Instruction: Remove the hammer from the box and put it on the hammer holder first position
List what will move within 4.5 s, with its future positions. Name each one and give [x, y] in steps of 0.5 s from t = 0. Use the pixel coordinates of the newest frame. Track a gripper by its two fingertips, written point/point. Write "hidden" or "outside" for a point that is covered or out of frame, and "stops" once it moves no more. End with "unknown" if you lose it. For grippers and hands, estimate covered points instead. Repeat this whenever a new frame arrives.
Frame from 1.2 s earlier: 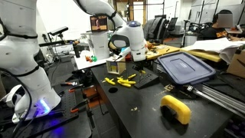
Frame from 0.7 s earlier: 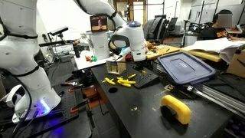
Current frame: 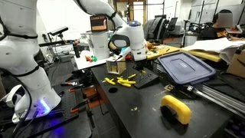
gripper: [141, 73]/[142, 71] [141, 74]/[142, 73] [140, 75]/[142, 73] [137, 81]/[142, 75] [139, 77]/[145, 69] [141, 67]/[143, 60] [133, 54]/[131, 49] [130, 46]/[127, 43] [130, 40]/[126, 38] [129, 37]/[125, 36]

